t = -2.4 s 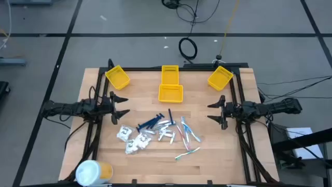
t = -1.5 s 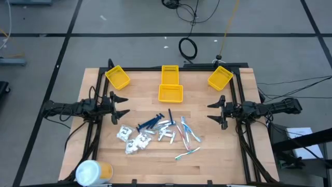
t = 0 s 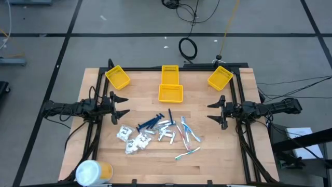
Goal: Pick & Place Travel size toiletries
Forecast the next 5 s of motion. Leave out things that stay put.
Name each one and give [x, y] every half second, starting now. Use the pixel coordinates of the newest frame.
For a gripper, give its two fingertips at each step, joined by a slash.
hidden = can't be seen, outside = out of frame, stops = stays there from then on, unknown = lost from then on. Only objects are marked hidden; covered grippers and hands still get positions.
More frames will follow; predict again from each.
robot's right gripper: [206, 118]/[206, 109] [206, 118]/[206, 109] [206, 118]/[206, 109] [206, 118]/[206, 109] [206, 118]/[206, 109] [206, 115]/[207, 105] [206, 113]/[208, 105] [209, 122]/[208, 112] [223, 129]/[215, 120] [203, 120]/[202, 112] [192, 136]/[192, 127]

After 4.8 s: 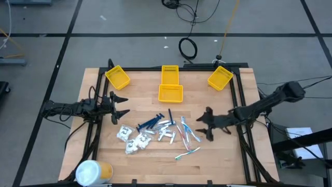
wrapped light blue toothbrush: [191, 132] [192, 131] [192, 130] [194, 129] [192, 119] [189, 106] [186, 106] [183, 106] stops
robot's left gripper: [129, 100]/[131, 110] [129, 100]/[131, 110] [129, 100]/[131, 110] [129, 100]/[131, 110] [129, 100]/[131, 110] [127, 94]/[129, 104] [129, 92]/[133, 99] [149, 92]/[153, 103] [182, 97]/[184, 110] [184, 100]/[185, 110] [185, 103]/[185, 104]
robot's right gripper: [195, 131]/[195, 122] [193, 138]/[194, 130] [195, 136]/[195, 132] [197, 132]/[197, 132] [192, 118]/[192, 118] [187, 108]/[187, 108] [183, 105]/[183, 105] [180, 108]/[180, 108] stops

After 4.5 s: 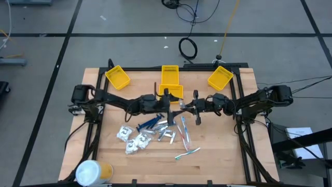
wrapped light blue toothbrush: [183, 105] [182, 104] [182, 103] [169, 89] [132, 76] [110, 71] stops
robot's left gripper: [184, 100]/[185, 110] [185, 103]/[185, 104] [185, 103]/[185, 103] [172, 89]/[173, 89] [135, 76]/[135, 76] [116, 72]/[117, 72] [113, 74]/[116, 73] [112, 73]/[119, 71] [108, 72]/[115, 69] [106, 76]/[114, 73] [130, 77]/[136, 79]
robot's right gripper: [180, 108]/[180, 108] [180, 108]/[180, 108] [180, 108]/[180, 106] [182, 113]/[181, 105] [184, 112]/[184, 103] stops

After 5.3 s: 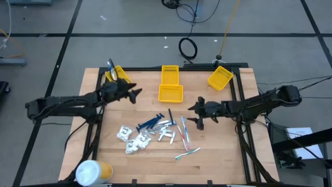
wrapped blue and white toothbrush: [186, 130] [186, 130] [186, 130] [190, 118] [193, 113] [193, 112] [190, 112] [186, 107] [186, 101] [184, 100] [182, 99]
robot's left gripper: [138, 85]/[143, 90] [146, 92]/[150, 101] [159, 97]/[162, 107] [161, 94]/[165, 103] [161, 94]/[165, 103] [161, 92]/[165, 101] [161, 92]/[165, 101] [166, 95]/[169, 105] [183, 98]/[184, 109] [189, 99]/[189, 108] [188, 98]/[188, 99]
robot's right gripper: [186, 119]/[187, 110] [182, 129]/[184, 121] [186, 125]/[190, 118] [185, 118]/[185, 110] [192, 119]/[196, 111] [195, 119]/[199, 114] [196, 118]/[196, 117] [190, 108]/[190, 107] [188, 105]/[188, 105] [188, 105]/[188, 105] [187, 106]/[188, 102]

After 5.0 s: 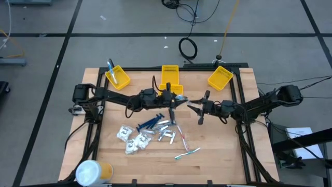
wrapped blue and white toothbrush: [182, 99] [151, 76] hidden hidden hidden hidden [116, 71] stops
wrapped pink toothbrush: [183, 137] [183, 137] [183, 137] [183, 137] [183, 137] [183, 137] [183, 137] [184, 137] [185, 136] [185, 137] [186, 109]
small white toothpaste tube: [173, 138] [173, 138] [173, 138] [173, 138] [173, 138] [173, 138] [173, 138] [173, 138] [173, 138] [169, 154] [169, 156]
robot's left gripper: [188, 98]/[188, 99] [154, 73]/[154, 73] [122, 67]/[122, 67] [118, 70]/[119, 70] [114, 71]/[121, 70] [120, 70]/[128, 69] [140, 73]/[147, 79] [146, 80]/[153, 85] [147, 79]/[154, 84] [147, 80]/[154, 86] [146, 81]/[153, 87]
robot's right gripper: [187, 106]/[188, 102] [189, 104]/[192, 95] [189, 102]/[193, 94] [189, 102]/[193, 94] [189, 102]/[193, 94] [189, 105]/[192, 97] [185, 131]/[187, 123] [184, 146]/[186, 139] [192, 141]/[194, 135] [192, 135]/[192, 135] [191, 110]/[191, 110]

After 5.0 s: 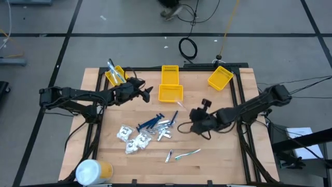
wrapped pink toothbrush: [186, 109] [178, 90] [178, 88] [180, 88] [180, 86] [178, 87] [175, 90] [172, 91] [167, 93] [164, 95] [163, 95]
robot's left gripper: [146, 81]/[153, 87] [146, 86]/[152, 93] [146, 89]/[153, 95] [148, 88]/[154, 95] [146, 85]/[153, 91] [149, 82]/[155, 89] [165, 88]/[166, 98] [170, 90]/[170, 101] [170, 89]/[170, 100] [171, 92]/[170, 103] [171, 93]/[170, 100]
robot's right gripper: [191, 110]/[191, 110] [182, 95]/[182, 94] [182, 90]/[182, 90] [183, 94]/[183, 94] [185, 89]/[185, 89] [177, 91]/[177, 91] [174, 98]/[174, 98] [173, 96]/[173, 96] [167, 99]/[167, 98] [165, 100]/[165, 100] [165, 101]/[165, 100]

